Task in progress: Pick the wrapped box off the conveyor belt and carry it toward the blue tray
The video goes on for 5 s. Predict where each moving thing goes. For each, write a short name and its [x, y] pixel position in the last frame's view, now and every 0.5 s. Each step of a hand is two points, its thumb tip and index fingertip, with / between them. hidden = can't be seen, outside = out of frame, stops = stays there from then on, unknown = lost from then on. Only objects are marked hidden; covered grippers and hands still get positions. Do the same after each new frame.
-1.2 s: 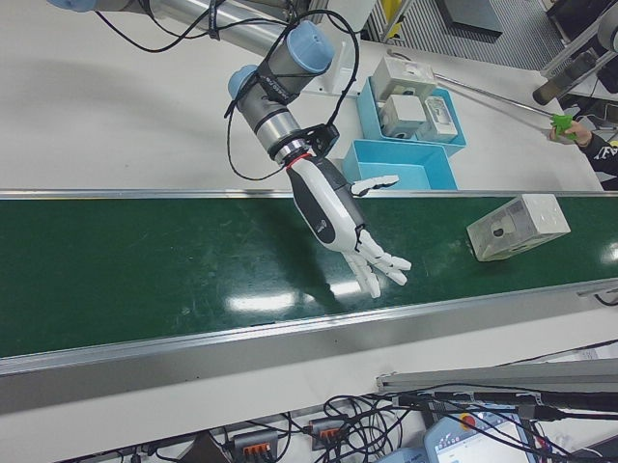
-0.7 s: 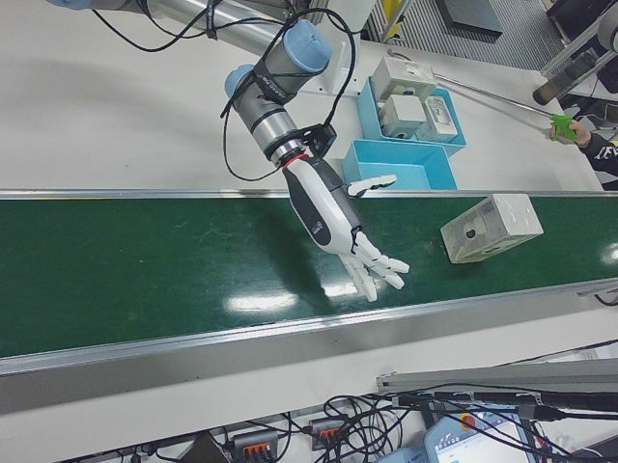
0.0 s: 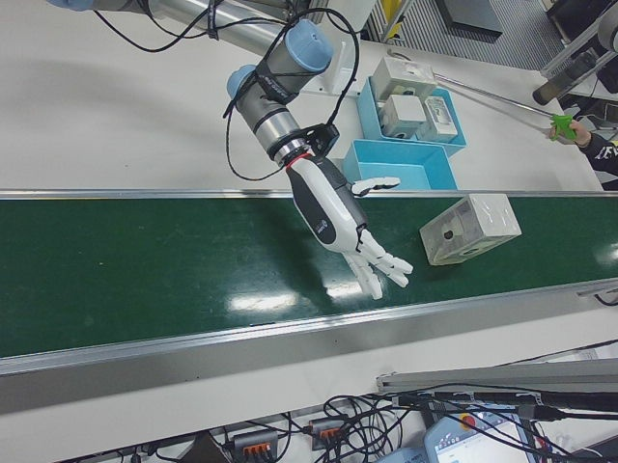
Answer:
plastic-wrapped white box: [470, 229] [448, 229] [426, 230] [405, 230] [387, 229] [401, 214] [430, 193] [462, 168] [501, 133] [497, 121] [491, 111]
white five-fingered robot hand: [399, 181]/[411, 269] [392, 174]/[406, 273] [389, 176]/[400, 278] [386, 182]/[394, 281] [383, 187]/[390, 284] [396, 178]/[408, 264] [416, 163]/[437, 233] [441, 143]/[468, 200] [479, 114]/[504, 164] [478, 104]/[501, 151] [473, 95]/[496, 139]

